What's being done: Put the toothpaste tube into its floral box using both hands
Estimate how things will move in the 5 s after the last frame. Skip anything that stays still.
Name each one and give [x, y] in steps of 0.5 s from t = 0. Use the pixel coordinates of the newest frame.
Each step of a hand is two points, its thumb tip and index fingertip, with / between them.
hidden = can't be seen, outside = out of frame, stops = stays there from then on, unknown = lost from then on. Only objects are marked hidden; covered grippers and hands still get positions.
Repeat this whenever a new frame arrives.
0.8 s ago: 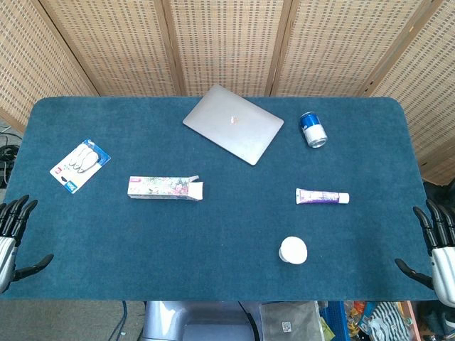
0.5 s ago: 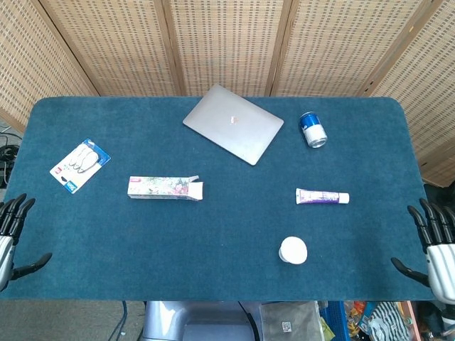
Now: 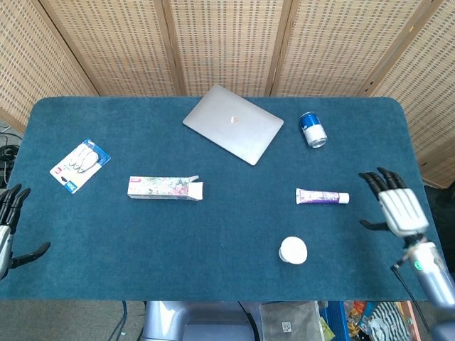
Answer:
purple toothpaste tube: [323, 197] [323, 197] [323, 197] [321, 196] [322, 196] [329, 197] [334, 199] [333, 198] [328, 191] [324, 188] [324, 186]
floral toothpaste box: [165, 188] [165, 188] [165, 188] [165, 188] [165, 188] [165, 188] [165, 188] [171, 187] [202, 181] [233, 179] [247, 182]
left robot hand: [50, 244]/[30, 189] [53, 236]/[36, 183] [55, 234]/[38, 181] [57, 233]/[40, 180] [74, 222]/[65, 171] [116, 203]/[126, 156] [150, 201]/[167, 161] [166, 200]/[178, 169] [195, 193]/[206, 166] [223, 190]/[239, 163] [240, 195]/[250, 165]
right robot hand: [360, 221]/[360, 174] [329, 211]/[324, 180] [327, 206]/[324, 182] [326, 204]/[324, 184] [328, 203]/[327, 185] [335, 203]/[333, 185] [339, 205]/[337, 187] [339, 204]/[336, 187] [335, 198]/[332, 179] [333, 196]/[328, 176] [334, 194]/[328, 174]

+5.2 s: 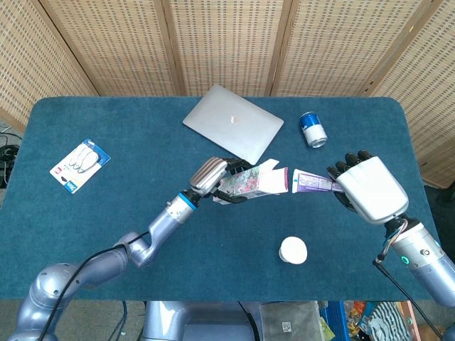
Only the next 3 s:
purple toothpaste tube: [325, 185] [310, 181] [296, 182] hidden hidden hidden hidden
floral toothpaste box: [250, 183] [262, 186] [266, 186] [266, 187] [254, 183] [207, 188] [193, 196]
left robot hand: [247, 199]/[252, 167] [260, 202]/[265, 170] [265, 201]/[271, 169] [267, 201]/[272, 170] [250, 198]/[256, 168] [199, 199]/[212, 172] [186, 207]/[202, 176]
right robot hand: [335, 193]/[329, 172] [322, 188]/[314, 169] [310, 187]/[297, 167] [300, 187]/[277, 156] [329, 178]/[308, 131] [383, 180]/[371, 127] [384, 200]/[378, 148]

